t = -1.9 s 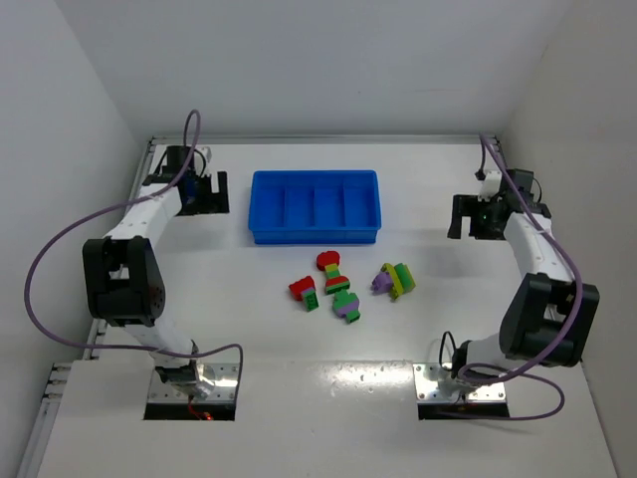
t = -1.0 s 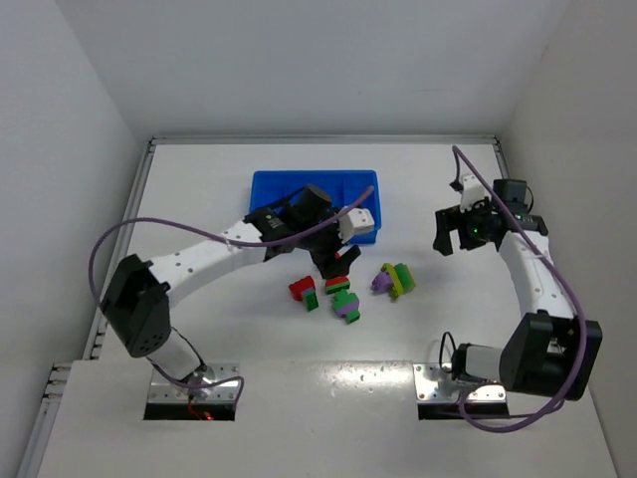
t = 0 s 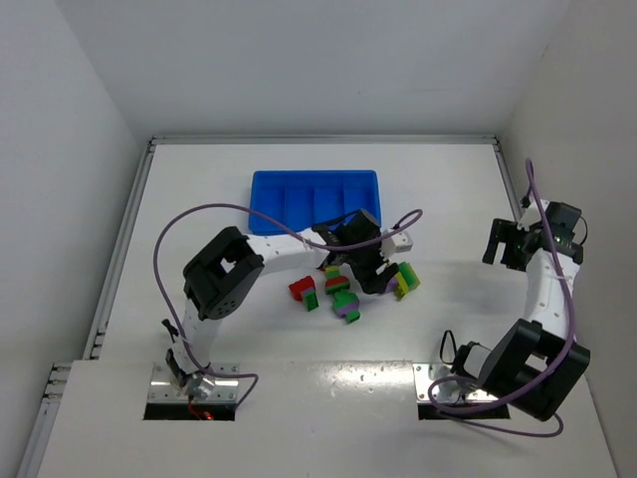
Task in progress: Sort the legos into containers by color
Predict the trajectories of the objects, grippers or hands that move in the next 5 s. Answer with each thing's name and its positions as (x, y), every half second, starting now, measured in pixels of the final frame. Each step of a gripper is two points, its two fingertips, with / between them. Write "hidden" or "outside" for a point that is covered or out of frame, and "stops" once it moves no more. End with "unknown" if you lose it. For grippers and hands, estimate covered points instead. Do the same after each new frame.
small lime lego: (395, 273) (402, 273) (403, 273) (395, 272) (382, 269) (378, 264) (377, 257) (381, 256) (380, 255) (389, 237) (397, 227)
small lime lego: (402, 289) (406, 289) (407, 287) (399, 286) (386, 284) (382, 279) (380, 272) (383, 271) (382, 269) (393, 255) (402, 246)
green lego brick: (405, 269) (412, 269) (413, 268) (405, 267) (391, 265) (387, 260) (386, 254) (389, 252) (388, 252) (399, 235) (407, 225)
green lego brick: (411, 282) (417, 282) (418, 281) (409, 279) (395, 276) (391, 271) (389, 265) (393, 264) (392, 263) (403, 249) (411, 240)
long lime lego brick: (413, 276) (420, 276) (421, 275) (413, 274) (399, 271) (396, 266) (395, 259) (398, 257) (397, 256) (409, 241) (417, 231)
robot's left gripper: (375, 271)/(385, 293) (381, 283)/(390, 306) (380, 271)/(392, 291) (391, 272)/(398, 287) (380, 274)/(385, 284) (361, 256)/(365, 268) (364, 258)/(368, 269) (369, 257)/(373, 269) (366, 255)/(370, 267) (344, 254)/(349, 265) (314, 203)/(324, 210)
robot's right gripper: (485, 257)/(517, 265) (486, 258)/(518, 266) (484, 259)/(516, 267) (483, 260)/(515, 267) (459, 257)/(483, 265) (413, 253)/(419, 260) (402, 252)/(404, 257) (395, 254)/(396, 257) (395, 253)/(395, 254) (409, 241)/(409, 242) (415, 232)/(416, 233)

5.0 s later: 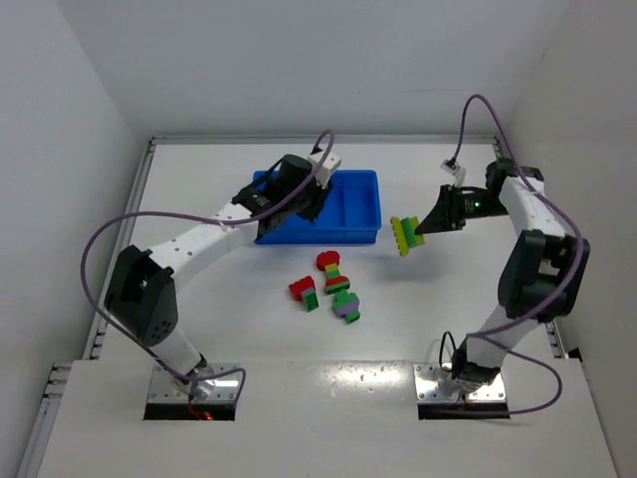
small lime lego: (397, 227) (408, 220) (405, 212) (379, 209) (363, 208) (360, 209) (358, 209) (355, 213) (355, 211) (354, 211) (345, 213)
small lime lego: (402, 246) (413, 239) (410, 230) (386, 229) (370, 228) (367, 230) (366, 229) (363, 233) (360, 233) (362, 231) (381, 220)
green lego brick: (407, 225) (417, 219) (413, 211) (389, 207) (375, 205) (371, 207) (369, 207) (366, 211) (367, 211) (370, 210) (388, 200)
green lego brick: (411, 240) (420, 233) (417, 224) (394, 222) (380, 221) (377, 222) (374, 222) (372, 226) (371, 227) (373, 225) (391, 214)
long lime lego brick: (417, 231) (428, 225) (424, 217) (400, 213) (385, 210) (382, 212) (380, 211) (377, 215) (377, 217) (380, 216) (399, 205)
robot's left gripper: (313, 200)/(323, 207) (276, 193)/(287, 196) (267, 193)/(285, 197) (294, 195)/(310, 199) (345, 219)/(350, 225) (358, 227)/(359, 233) (358, 226)/(360, 231) (353, 223)/(358, 231) (358, 221)/(361, 226) (361, 218)/(363, 221) (350, 222)/(353, 225)
robot's right gripper: (416, 231)/(418, 231) (426, 225)/(429, 224) (422, 216)/(425, 215) (396, 212)/(398, 211) (383, 212)/(383, 211) (379, 213)/(380, 212) (379, 213)/(379, 212) (375, 216)/(376, 215) (375, 217)/(375, 216) (377, 217)/(377, 216) (401, 202)/(402, 202)

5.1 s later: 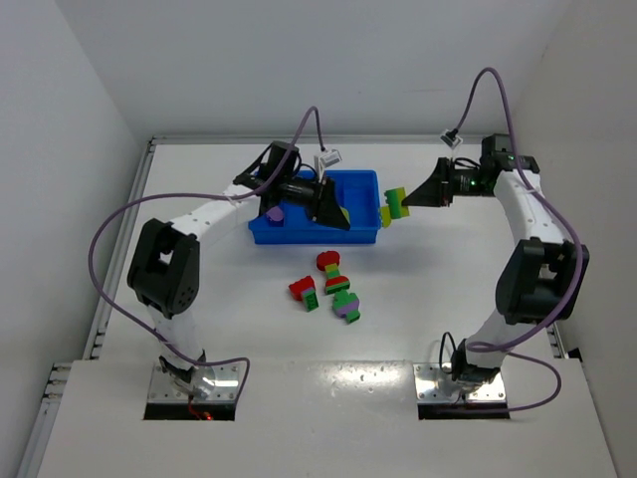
small lime lego: (343, 214) hidden hidden (308, 211) stops
small lime lego: (385, 217) (387, 220) (387, 220) (382, 222) (365, 224) (364, 224) (358, 229) (332, 221) (309, 214) (301, 217) (298, 220)
green lego brick: (392, 197) (394, 200) (394, 200) (388, 201) (371, 202) (370, 202) (373, 199) (378, 194) (376, 195) (374, 197) (369, 199)
green lego brick: (395, 211) (397, 214) (397, 214) (392, 216) (375, 218) (374, 218) (378, 215) (383, 209) (381, 209) (379, 211) (374, 214)
long lime lego brick: (403, 202) (405, 205) (405, 205) (400, 207) (382, 208) (381, 208) (384, 205) (390, 199) (388, 199) (386, 201) (381, 203)
robot's left gripper: (346, 223)/(350, 227) (308, 195)/(318, 200) (294, 206)/(313, 214) (323, 202)/(335, 208) (356, 222)/(361, 230) (363, 222)/(365, 232) (365, 221)/(367, 225) (335, 221)/(340, 225) (301, 194)/(312, 198) (299, 198)/(321, 206) (342, 188)/(350, 193)
robot's right gripper: (403, 202)/(403, 202) (405, 205)/(406, 204) (405, 205)/(406, 205) (398, 207)/(399, 206) (382, 207)/(382, 207) (381, 208)/(381, 207) (379, 208)/(379, 208) (398, 194)/(399, 193) (388, 201)/(388, 200) (386, 199)/(387, 199) (378, 204)/(379, 203)

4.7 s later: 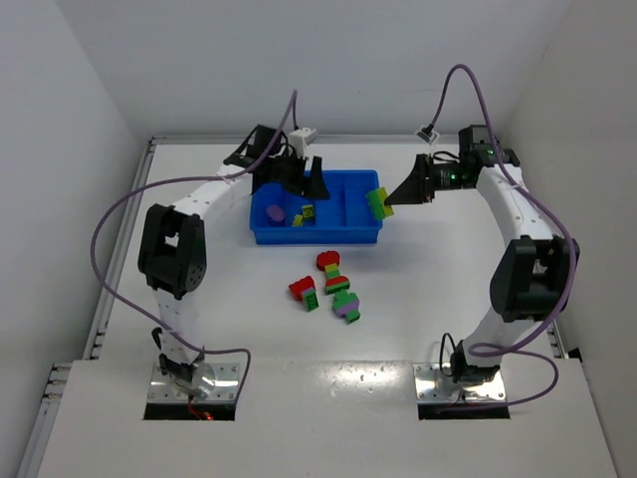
green lego brick: (373, 198) (365, 201) (370, 201) (366, 190) (369, 184) (369, 184) (369, 186) (373, 193) (376, 206) (486, 220) hidden
green lego brick: (378, 212) (371, 215) (375, 215) (371, 204) (373, 198) (373, 199) (372, 202) (376, 208) (379, 220) (407, 252) (426, 270)
long lime lego brick: (385, 202) (377, 205) (382, 204) (379, 194) (379, 189) (378, 190) (376, 192) (380, 199) (383, 213) (390, 214) (401, 207)
robot's left gripper: (314, 191)/(331, 198) (351, 194)/(355, 197) (352, 200)/(356, 204) (345, 199)/(361, 206) (348, 191)/(367, 199) (354, 188)/(372, 196) (359, 191)/(377, 198) (365, 202)/(378, 207) (374, 216)/(379, 219) (357, 246)/(357, 246) (339, 230)/(354, 237)
robot's right gripper: (385, 202)/(386, 201) (375, 204)/(375, 203) (379, 208)/(381, 207) (375, 190)/(379, 188) (380, 188)/(384, 186) (377, 190)/(381, 188) (374, 193)/(378, 190) (379, 201)/(384, 198) (382, 213)/(386, 211) (387, 218)/(391, 215) (398, 207)/(402, 206)

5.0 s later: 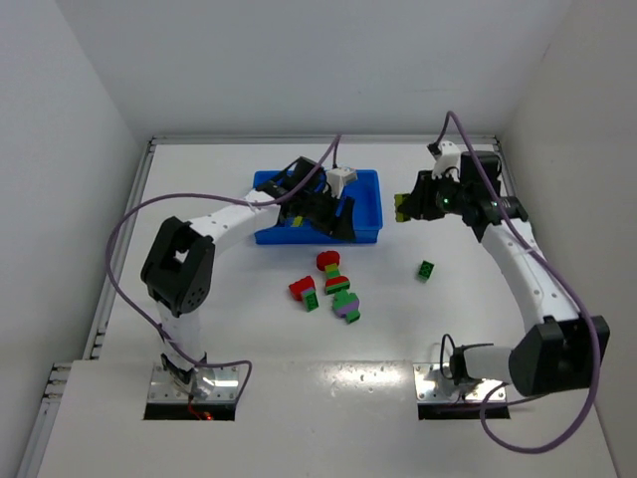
long lime lego brick: (402, 207) (383, 193) (367, 191) (353, 194) (322, 200) (306, 211) (303, 220) stops
robot's left gripper: (341, 233)/(355, 240) (312, 190)/(334, 196) (300, 188)/(324, 193) (295, 188)/(318, 191) (260, 177)/(284, 174) (257, 177)/(281, 172) (262, 177)/(284, 173) (281, 178)/(301, 177) (288, 181)/(306, 182) (292, 183)/(310, 183) (288, 174)/(309, 177)
robot's right gripper: (399, 208)/(403, 207) (381, 181)/(385, 180) (363, 190)/(367, 189) (352, 195)/(356, 194) (315, 203)/(318, 201) (302, 209)/(310, 205) (312, 198)/(328, 187) (426, 218)/(442, 202) (492, 226)/(499, 205) (525, 215)/(524, 193) (541, 236)/(538, 215)

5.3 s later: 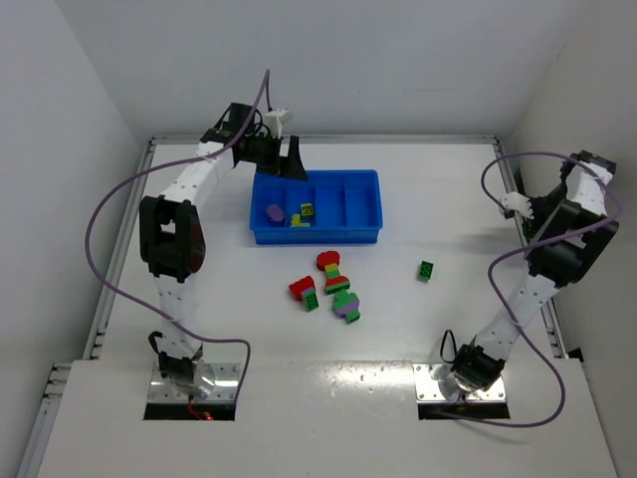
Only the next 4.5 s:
robot's left gripper: (287, 174)/(308, 179) (291, 178)/(312, 183) (292, 178)/(313, 183) (296, 179)/(317, 185) (300, 182)/(321, 189) (300, 182)/(322, 189) (302, 181)/(323, 188) (302, 181)/(324, 189) (304, 186)/(324, 193) (304, 194)/(324, 200)
robot's right gripper: (538, 246)/(534, 226) (539, 247)/(535, 225) (533, 248)/(528, 224) (532, 245)/(528, 220) (531, 243)/(527, 217) (530, 244)/(526, 219) (528, 238)/(526, 225) (526, 236)/(523, 224) (518, 229)/(517, 216) (494, 223)/(494, 209)

